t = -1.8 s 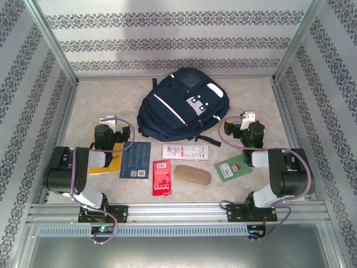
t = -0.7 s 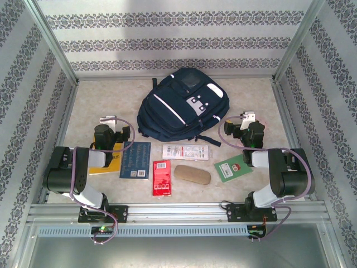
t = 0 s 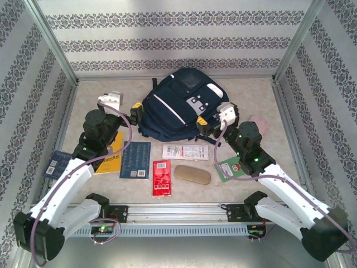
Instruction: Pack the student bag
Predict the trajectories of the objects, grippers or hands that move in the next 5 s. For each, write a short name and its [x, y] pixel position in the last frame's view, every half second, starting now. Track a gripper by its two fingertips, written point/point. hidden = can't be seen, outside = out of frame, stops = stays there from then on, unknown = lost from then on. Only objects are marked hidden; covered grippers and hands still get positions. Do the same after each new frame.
navy blue backpack: [183, 106] [183, 106] [183, 106] [182, 106] [180, 107] [176, 105] [175, 100] [173, 95] [172, 94] [172, 96] [173, 98]
robot's left gripper: [116, 97]/[138, 103] [116, 123]/[138, 122] [123, 133]/[143, 133] [125, 134]/[144, 135] [128, 135]/[146, 136] [132, 134]/[148, 135] [149, 129]/[158, 131] [161, 126]/[170, 129] [164, 125]/[174, 129] [170, 121]/[176, 123] [173, 123]/[173, 123]
robot's right gripper: [201, 116]/[221, 105] [197, 102]/[217, 98] [177, 111]/[186, 109] [174, 118]/[179, 117] [172, 119]/[172, 119] [170, 105]/[170, 105] [170, 92]/[171, 92] [172, 80]/[172, 81] [170, 80]/[170, 80] [169, 81]/[170, 82] [170, 85]/[170, 85]

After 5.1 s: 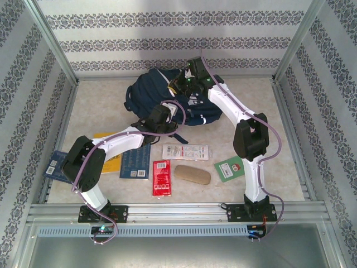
navy blue backpack: [173, 98] [175, 99] [175, 98] [175, 97] [175, 96] [178, 99] [175, 101] [181, 99] stops
robot's left gripper: [172, 123]/[173, 123] [170, 127]/[175, 129] [170, 130]/[178, 132] [174, 123]/[179, 124] [175, 124]/[176, 124] [167, 124]/[167, 124] [158, 127]/[160, 127] [159, 131]/[168, 132] [151, 126]/[161, 125] [138, 127]/[148, 125] [137, 131]/[146, 128]
robot's right gripper: [170, 87]/[170, 87] [171, 89]/[171, 89] [171, 87]/[172, 87] [171, 84]/[172, 85] [172, 85]/[172, 86] [176, 89]/[177, 89] [165, 96]/[166, 97] [168, 104]/[168, 104] [170, 97]/[179, 99] [168, 116]/[176, 107] [168, 114]/[172, 108]

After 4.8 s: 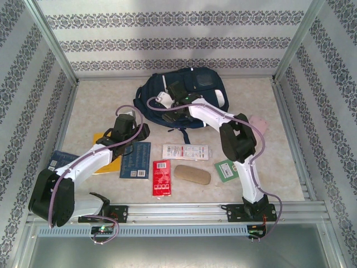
navy blue backpack: [182, 99] [182, 98] [182, 98] [181, 100] [181, 101] [182, 102] [182, 104] [182, 104] [183, 106] stops
robot's left gripper: [137, 131]/[146, 128] [138, 131]/[147, 129] [146, 124]/[156, 123] [163, 125]/[172, 127] [162, 123]/[170, 126] [165, 118]/[171, 122] [166, 121]/[169, 124] [166, 124]/[169, 128] [166, 125]/[167, 126] [163, 126]/[164, 127] [163, 126]/[166, 129]
robot's right gripper: [168, 116]/[174, 107] [168, 107]/[168, 107] [171, 98]/[171, 98] [170, 100]/[170, 100] [171, 97]/[171, 97] [173, 93]/[174, 93] [173, 94]/[173, 94] [173, 95]/[173, 95] [171, 96]/[172, 96] [172, 98]/[172, 98] [170, 100]/[171, 100]

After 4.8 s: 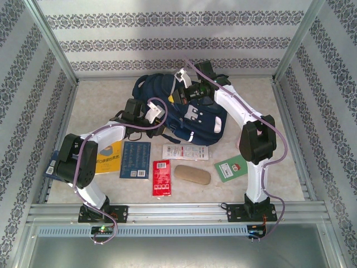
navy blue backpack: [184, 108] [184, 108] [185, 109] [185, 110] stops
robot's left gripper: [163, 126]/[165, 128] [163, 126]/[166, 128] [162, 124]/[166, 127] [161, 124]/[161, 124] [158, 125]/[160, 126] [160, 128]/[165, 133] [167, 128]/[169, 133] [165, 131]/[167, 138] [165, 132]/[168, 140] [168, 132]/[171, 139] [169, 127]/[172, 133]
robot's right gripper: [171, 99]/[171, 99] [171, 100]/[171, 100] [171, 101]/[171, 101] [170, 101]/[170, 101] [171, 103]/[172, 102] [175, 100]/[175, 100] [177, 103]/[177, 102] [182, 100]/[182, 100] [182, 101]/[182, 101] [180, 102]/[180, 102] [178, 103]/[178, 103]

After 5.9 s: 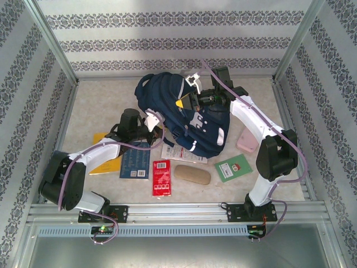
navy blue backpack: [186, 113] [189, 114] [189, 118] [189, 120] [190, 121] [185, 111] [180, 102] [184, 104] [184, 104] [187, 104] [192, 104]
robot's left gripper: [166, 128]/[166, 128] [159, 123]/[159, 123] [149, 118]/[149, 119] [144, 117]/[145, 117] [146, 116]/[147, 116] [148, 118]/[149, 118] [166, 131]/[166, 132] [175, 133]/[175, 133] [176, 133]/[177, 133] [175, 132]/[175, 132] [163, 127]/[164, 127]
robot's right gripper: [178, 103]/[178, 103] [179, 104]/[179, 104] [177, 110]/[178, 109] [176, 111]/[181, 107] [179, 149]/[179, 148] [193, 145]/[194, 145] [213, 122]/[218, 123] [188, 124]/[196, 132] [185, 121]/[188, 126] [191, 123]/[191, 123] [209, 122]/[209, 123]

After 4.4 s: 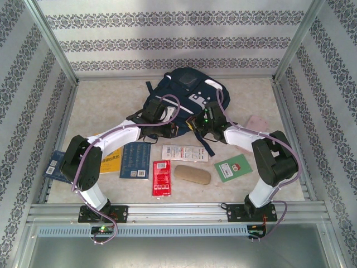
navy blue backpack: [185, 104] [192, 104] [189, 104] [186, 104] [185, 104] [185, 104] [186, 103] [188, 103] stops
robot's left gripper: [175, 132]/[176, 132] [166, 128]/[166, 128] [164, 128]/[164, 128] [164, 131]/[164, 131] [167, 130]/[167, 130] [169, 131]/[169, 131] [169, 130]/[169, 130] [162, 124]/[162, 124] [155, 112]/[155, 112] [151, 112]/[156, 111] [132, 111]/[142, 109]
robot's right gripper: [189, 122]/[189, 123] [205, 122]/[206, 123] [214, 118]/[215, 119] [215, 102]/[223, 107] [182, 122]/[188, 127] [177, 126]/[184, 134] [182, 129]/[182, 129] [190, 127]/[191, 128] [196, 125]/[196, 126] [195, 125]/[198, 128] [192, 120]/[202, 124]

